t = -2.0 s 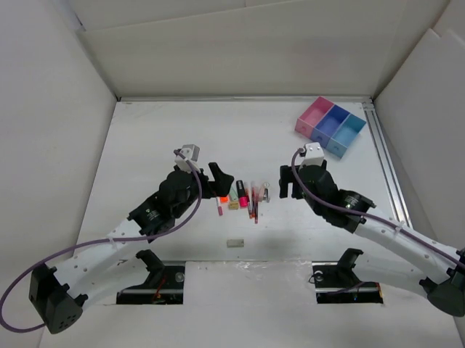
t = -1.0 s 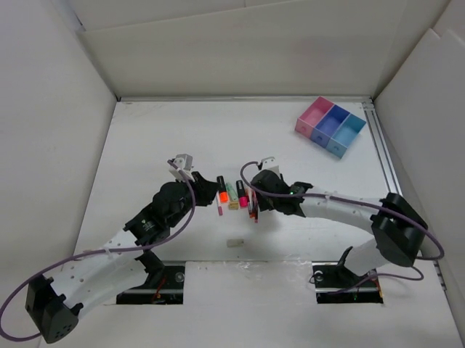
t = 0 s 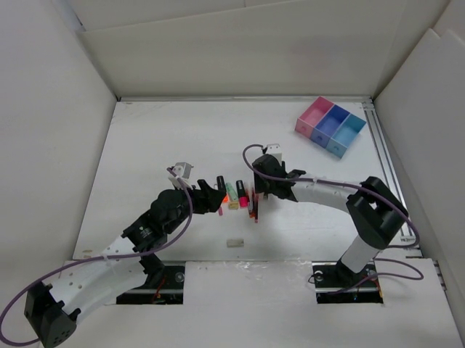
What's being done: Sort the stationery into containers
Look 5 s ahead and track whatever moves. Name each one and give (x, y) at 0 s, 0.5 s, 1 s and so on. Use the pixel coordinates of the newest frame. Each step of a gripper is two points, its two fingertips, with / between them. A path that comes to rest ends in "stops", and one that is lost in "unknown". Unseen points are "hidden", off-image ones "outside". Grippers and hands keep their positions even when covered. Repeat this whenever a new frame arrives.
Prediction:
small pink and white stapler: (264, 192) (264, 192) (264, 192) hidden hidden (313, 115) hidden (314, 120) stops
robot's left gripper: (208, 191)/(224, 192) (209, 191)/(225, 192) (210, 191)/(225, 192) (210, 192)/(225, 193) (208, 194)/(222, 194) (206, 197)/(218, 197) (208, 198)/(216, 198) (207, 200)/(214, 199) (203, 201)/(210, 200) stops
robot's right gripper: (259, 185)/(273, 183) (261, 188)/(270, 187) (263, 184)/(270, 183) (298, 122)/(305, 123) (309, 112)/(316, 114) (312, 106)/(322, 109) (286, 138)/(286, 138) (242, 191)/(248, 188) (236, 194)/(242, 191) stops

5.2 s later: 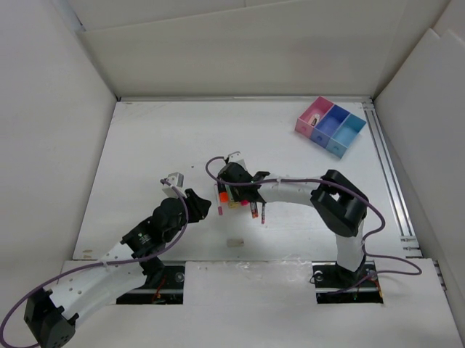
black highlighter with pink cap: (243, 192) (256, 170) (302, 128) (335, 121) (337, 119) (326, 130) (331, 132) stops
robot's left gripper: (203, 202)/(209, 201) (203, 202)/(210, 201) (206, 204)/(213, 203) (208, 204)/(214, 203) (208, 204)/(214, 203) (208, 204)/(214, 204) (214, 198)/(218, 197) (193, 195)/(198, 194) (190, 199)/(195, 197) stops
robot's right gripper: (238, 193)/(243, 191) (243, 171)/(249, 170) (303, 118)/(308, 119) (336, 120)/(341, 123) (334, 117)/(338, 120) (334, 115)/(337, 117) (290, 141)/(291, 142) (221, 193)/(226, 190) (216, 184)/(223, 181) (217, 182)/(224, 179) (218, 177)/(227, 174)

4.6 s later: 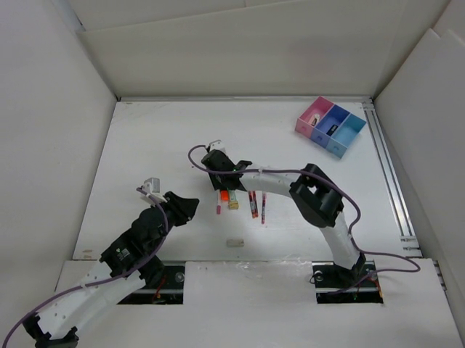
black highlighter with orange cap: (222, 188) (223, 186) (223, 186) (224, 186) (223, 185) (265, 149) (320, 121) (339, 117) (336, 117) (330, 123) hidden
robot's left gripper: (192, 201)/(197, 199) (193, 201)/(198, 199) (193, 201)/(199, 200) (193, 201)/(199, 200) (193, 201)/(199, 200) (193, 201)/(199, 200) (199, 204)/(205, 202) (201, 202)/(207, 201) (202, 203)/(208, 202) (202, 202)/(208, 201) (203, 206)/(209, 205)
robot's right gripper: (218, 181)/(225, 178) (219, 174)/(227, 172) (220, 173)/(227, 171) (221, 175)/(228, 174) (220, 175)/(225, 174) (255, 126)/(259, 127) (325, 107)/(329, 109) (345, 110)/(349, 112) (342, 105)/(345, 107) (337, 108)/(342, 111) (290, 123)/(290, 123)

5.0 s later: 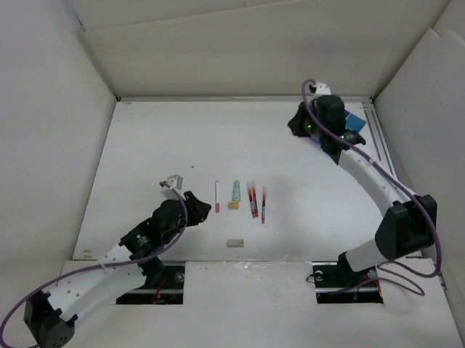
pale green highlighter: (236, 191) (236, 191) (236, 191) (236, 191) (236, 191) (237, 191) (245, 168) (316, 122) (334, 123) (330, 128) (329, 129)
robot's left gripper: (203, 206)/(209, 205) (208, 209)/(213, 209) (206, 204)/(212, 203) (200, 204)/(206, 203) (200, 206)/(206, 205) (200, 206)/(206, 205) (202, 206)/(208, 205) (207, 207)/(213, 206) (210, 210)/(216, 209) (211, 204)/(218, 204) (212, 201)/(218, 201)
robot's right gripper: (290, 123)/(290, 123) (283, 167)/(283, 167) (238, 192)/(243, 190) (233, 188)/(239, 186) (232, 187)/(238, 185) (233, 187)/(237, 186) (243, 161)/(247, 161) (318, 110)/(322, 112) (336, 115)/(340, 117) (334, 112)/(339, 114) (278, 164)/(280, 164)

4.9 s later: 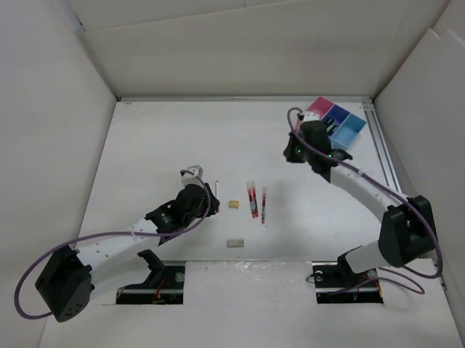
dark pink gel pen: (264, 205) (264, 205) (263, 204) (288, 170) (337, 134) (352, 128) (347, 135) (347, 140) stops
robot's right gripper: (285, 153)/(285, 153) (263, 197)/(268, 196) (263, 202)/(266, 202) (276, 182)/(276, 182) (349, 117)/(349, 117) (358, 124)/(358, 124) (352, 125)/(354, 126) (341, 126)/(341, 126) (257, 175)/(259, 174) (253, 185)/(256, 184) (254, 185)/(255, 185)

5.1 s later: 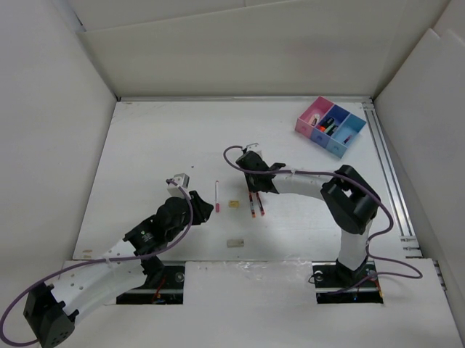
red gel pen: (258, 198) (312, 147) (338, 134) (351, 128) hidden (339, 136) stops
orange gel pen: (251, 200) (251, 200) (251, 200) (251, 200) (251, 200) (251, 200) (252, 200) (255, 199) (324, 131) (344, 129) (343, 137)
robot's right gripper: (254, 185)/(256, 184) (313, 133)/(314, 133) (354, 116)/(355, 117) (357, 118)/(359, 119) (343, 117)/(343, 117) (256, 178)/(259, 177) (247, 193)/(251, 192) (250, 191)/(250, 191) (321, 120)/(321, 120) (350, 121)/(350, 121) (350, 120)/(354, 122)

